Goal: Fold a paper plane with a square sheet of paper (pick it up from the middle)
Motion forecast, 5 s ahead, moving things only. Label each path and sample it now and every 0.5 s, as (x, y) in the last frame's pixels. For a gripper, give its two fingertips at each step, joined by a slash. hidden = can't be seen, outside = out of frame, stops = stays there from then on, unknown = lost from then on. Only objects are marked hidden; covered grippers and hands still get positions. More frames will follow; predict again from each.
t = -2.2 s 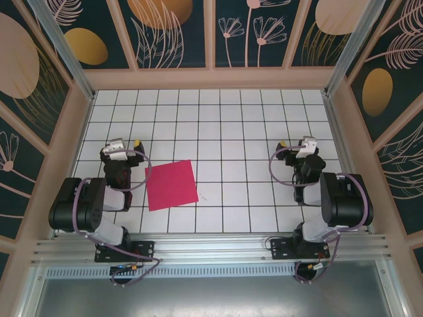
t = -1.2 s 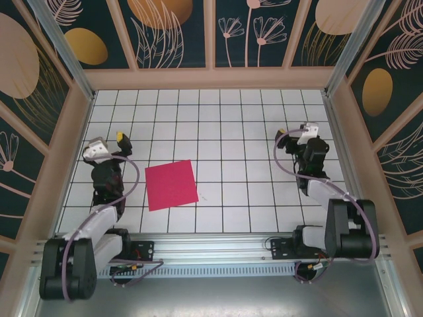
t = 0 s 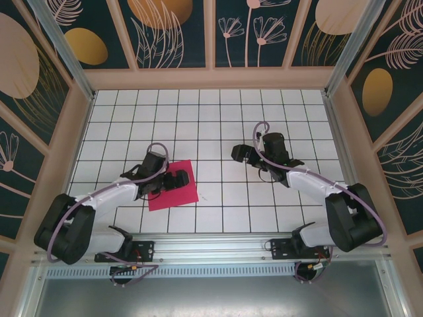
red square paper sheet: (171, 185) (204, 178) (209, 177) (214, 177) (219, 176) (218, 176) (217, 176) (216, 168) (222, 171) (225, 171) (228, 171)
robot's left gripper: (166, 186)/(186, 180) (201, 178)/(220, 175) (205, 162)/(224, 156) (163, 168)/(182, 160) (157, 168)/(176, 159) (157, 169)/(176, 160) (159, 170)/(178, 162) (159, 171)/(178, 162) (172, 168)/(189, 161) (183, 166)/(199, 160) (194, 170)/(207, 165)
robot's right gripper: (234, 151)/(252, 156) (243, 154)/(262, 161) (248, 156)/(266, 164) (212, 169)/(229, 170) (209, 172)/(228, 172) (211, 175)/(227, 174) (214, 174)/(224, 173) (212, 159)/(220, 160) (224, 167)/(232, 171) (227, 167)/(236, 171) (231, 166)/(243, 171)

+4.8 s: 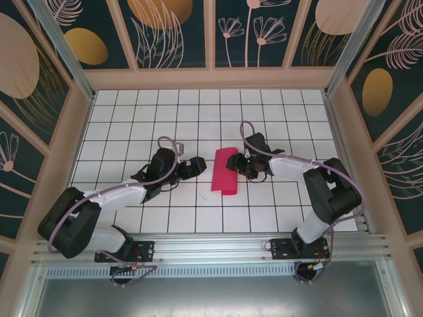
robot's left gripper: (190, 169)/(205, 163) (200, 169)/(210, 165) (211, 171)/(219, 168) (210, 168)/(218, 164) (211, 167)/(219, 163) (212, 167)/(219, 163) (212, 167)/(219, 163) (214, 166)/(219, 164) (223, 165)/(225, 164) (227, 170)/(228, 169) (226, 171)/(227, 171)
robot's right gripper: (229, 167)/(239, 172) (238, 168)/(250, 173) (241, 169)/(252, 173) (239, 171)/(249, 174) stops

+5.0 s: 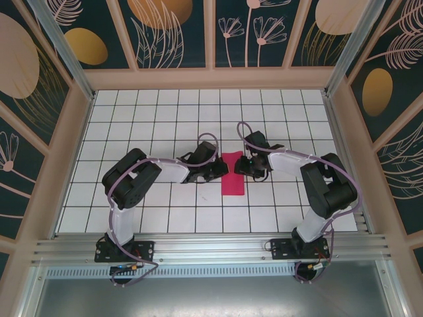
robot's right gripper: (238, 171)/(247, 173) (237, 170)/(247, 172) (237, 166)/(238, 167) (238, 176)/(240, 177) (238, 174)/(240, 175) (239, 184)/(241, 185) (238, 189)/(239, 190) (238, 188)/(240, 189) (239, 189)/(241, 190) (238, 179)/(240, 180) (237, 166)/(239, 167)

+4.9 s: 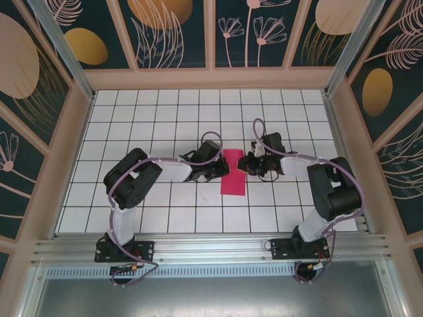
robot's right gripper: (237, 167)/(239, 169) (238, 170)/(239, 171) (237, 163)/(239, 164) (237, 156)/(239, 157) (238, 155)/(240, 156) (239, 149)/(241, 150) (240, 151)/(242, 153) (241, 148)/(243, 149) (242, 155)/(244, 156) stops

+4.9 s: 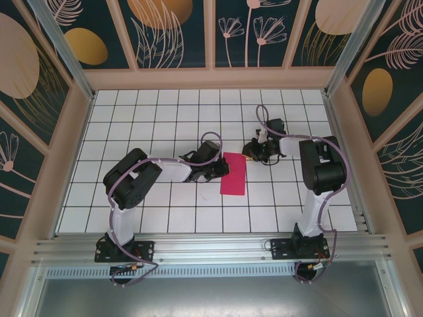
robot's right gripper: (242, 154)/(244, 155) (242, 156)/(244, 158) (242, 161)/(244, 162) (242, 169)/(244, 170) (241, 179)/(244, 180) (236, 181)/(239, 182) (239, 186)/(241, 188) (240, 192)/(242, 193) (240, 192)/(243, 193) (240, 186)/(243, 187) (239, 187)/(242, 189)

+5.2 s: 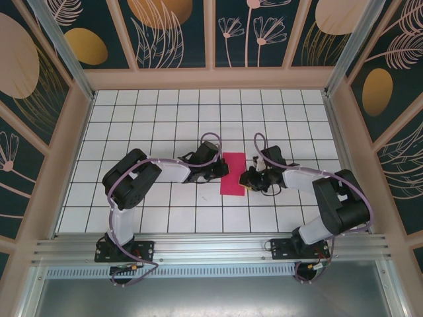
robot's left gripper: (226, 171)/(227, 171) (226, 172)/(227, 171) (226, 172)/(227, 171) (226, 172)/(227, 171) (226, 172)/(226, 171) (225, 172)/(226, 171) (223, 173)/(225, 173) (210, 170)/(217, 168) (207, 180)/(213, 178) (209, 178)/(215, 175) (212, 179)/(219, 176)
robot's right gripper: (240, 183)/(242, 185) (240, 176)/(242, 178) (240, 164)/(242, 166) (240, 160)/(242, 162) (240, 157)/(243, 158) (239, 154)/(242, 155) (242, 153)/(244, 154) (238, 167)/(245, 169) (235, 177)/(240, 179) stops

